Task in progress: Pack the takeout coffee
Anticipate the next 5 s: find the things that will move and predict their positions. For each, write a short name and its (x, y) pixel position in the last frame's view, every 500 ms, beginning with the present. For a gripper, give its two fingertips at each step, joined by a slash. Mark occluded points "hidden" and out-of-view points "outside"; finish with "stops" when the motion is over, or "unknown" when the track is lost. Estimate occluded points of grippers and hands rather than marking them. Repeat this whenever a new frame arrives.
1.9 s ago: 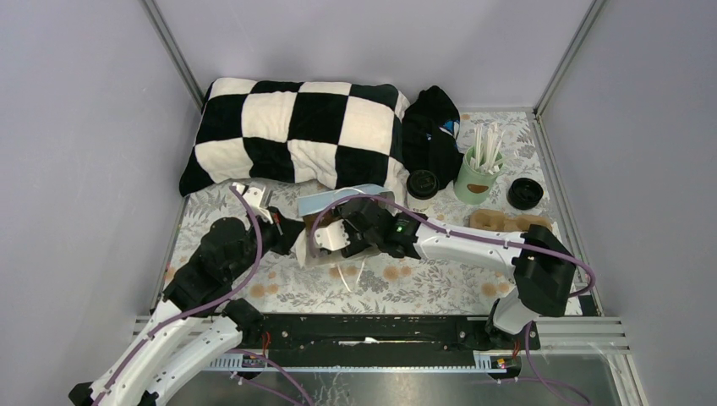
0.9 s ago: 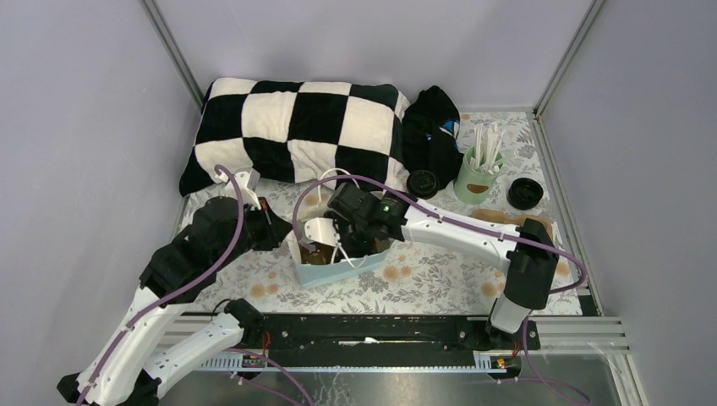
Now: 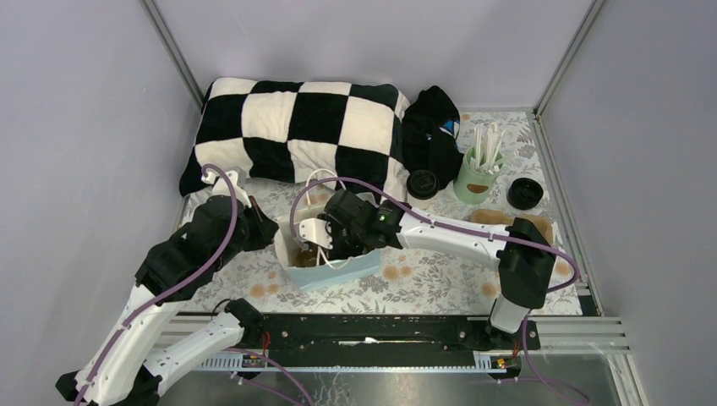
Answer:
robot's left gripper: (276, 224)/(276, 224) (277, 221)/(277, 221) (278, 217)/(279, 216) (277, 218)/(287, 216) stops
robot's right gripper: (343, 265)/(340, 239) (340, 263)/(339, 237) (348, 267)/(351, 234) (335, 235)/(347, 200) (361, 165)/(395, 136) (412, 107)/(449, 102) (411, 177)/(442, 171) (412, 183)/(441, 178) (410, 189)/(437, 182) (411, 183)/(440, 177) (414, 184)/(440, 178)

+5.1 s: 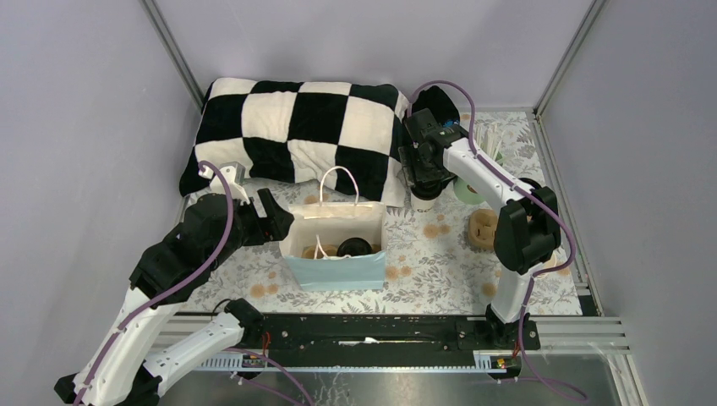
light blue paper bag: (334, 247) (334, 247) (334, 246) (335, 246) (335, 245) (337, 240) (338, 237) (342, 233) stops
white coffee cup with black lid: (425, 190) (425, 190) (389, 197) (353, 205) (324, 214) (326, 231) hidden hidden hidden hidden hidden
brown cardboard cup carrier: (337, 255) (337, 255) (338, 254) (338, 253) (340, 251) (350, 247) hidden (345, 224) hidden hidden hidden
robot's left gripper: (263, 219)/(292, 215) (261, 221)/(291, 217) (265, 225)/(288, 219) (280, 226)/(290, 224) (294, 213)/(294, 213) (303, 204)/(303, 204) (303, 203)/(303, 203) (300, 208)/(300, 208) (293, 217)/(293, 217) (291, 222)/(291, 222) (292, 224)/(292, 224)
robot's right gripper: (414, 185)/(440, 179) (414, 185)/(439, 179) (421, 165)/(447, 160) (388, 152)/(407, 136) (333, 214)/(349, 189) (327, 244)/(344, 213) (321, 239)/(339, 210) (308, 244)/(322, 215) (319, 243)/(330, 216) (325, 240)/(331, 214) (325, 236)/(329, 210)

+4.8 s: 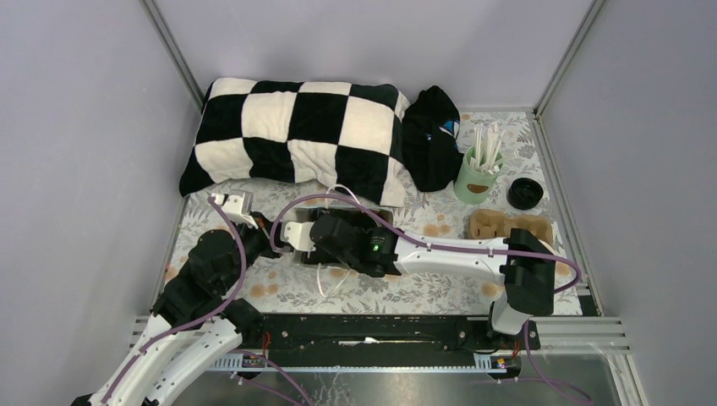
light blue paper bag: (345, 237) (343, 231) (342, 224) (336, 224) (338, 230) (342, 237) (346, 237) (348, 230) stops
robot's left gripper: (292, 223)/(292, 223) (293, 224)/(293, 224) (294, 223)/(294, 223) (288, 220)/(288, 220) (291, 226)/(291, 226) (297, 231)/(297, 231) (301, 226)/(301, 226) (305, 208)/(305, 208) (303, 210)/(303, 210) (302, 213)/(302, 213) (300, 219)/(300, 219)
robot's right gripper: (325, 240)/(330, 213) (325, 233)/(331, 207) (325, 229)/(331, 204) (319, 230)/(326, 205) (322, 244)/(330, 218) (328, 255)/(338, 229) (333, 254)/(343, 228) (341, 235)/(350, 210) (341, 237)/(349, 212) (341, 242)/(350, 217) (334, 245)/(342, 219)

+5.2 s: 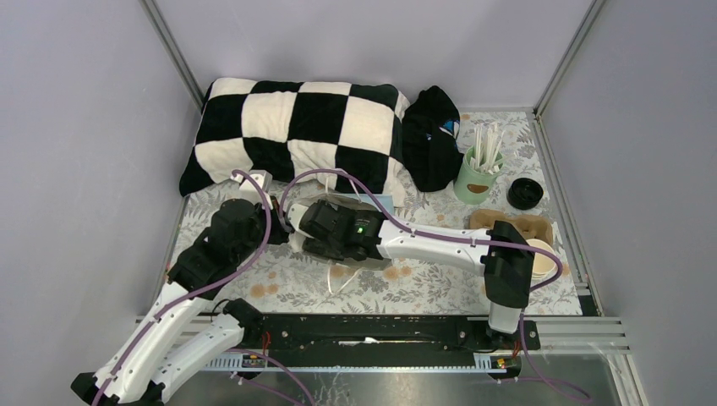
robot's right gripper: (334, 242)/(342, 217) (332, 248)/(340, 222) (338, 262)/(345, 235) (335, 254)/(344, 228) (329, 241)/(340, 218) (326, 235)/(337, 212) (322, 228)/(334, 206) (321, 230)/(335, 203) (324, 233)/(339, 203) (329, 239)/(343, 209) (332, 241)/(346, 210)

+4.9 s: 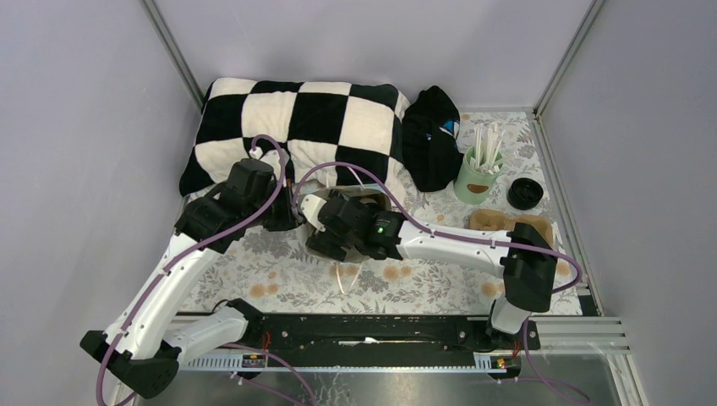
robot's right gripper: (331, 242)/(346, 210) (333, 242)/(347, 210) (334, 241)/(348, 210) (331, 239)/(346, 206) (331, 232)/(348, 198) (325, 213)/(347, 179) (351, 174)/(388, 152) (391, 212)/(422, 202) (387, 218)/(397, 216) (390, 212)/(390, 212) (391, 212)/(391, 212)

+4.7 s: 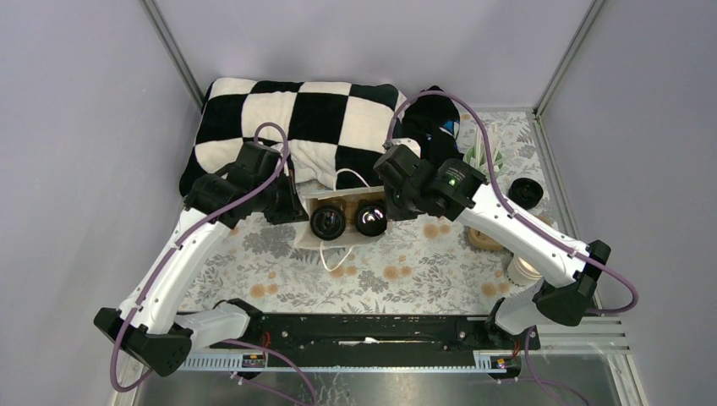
robot's left gripper: (308, 217)/(308, 217) (306, 214)/(306, 214) (307, 214)/(307, 214) (307, 213)/(307, 213) (308, 211)/(308, 211) (308, 210)/(308, 210) (307, 209)/(309, 209) (301, 205)/(311, 202) (288, 204)/(313, 197) (265, 183)/(300, 177) (249, 176)/(286, 171)
robot's right gripper: (390, 212)/(390, 212) (392, 213)/(392, 213) (389, 214)/(389, 214) (388, 212)/(388, 212) (388, 211)/(388, 211) (390, 209)/(391, 209) (384, 207)/(394, 206) (377, 203)/(398, 201) (378, 181)/(412, 177) (470, 157)/(498, 162) (466, 153)/(484, 155)

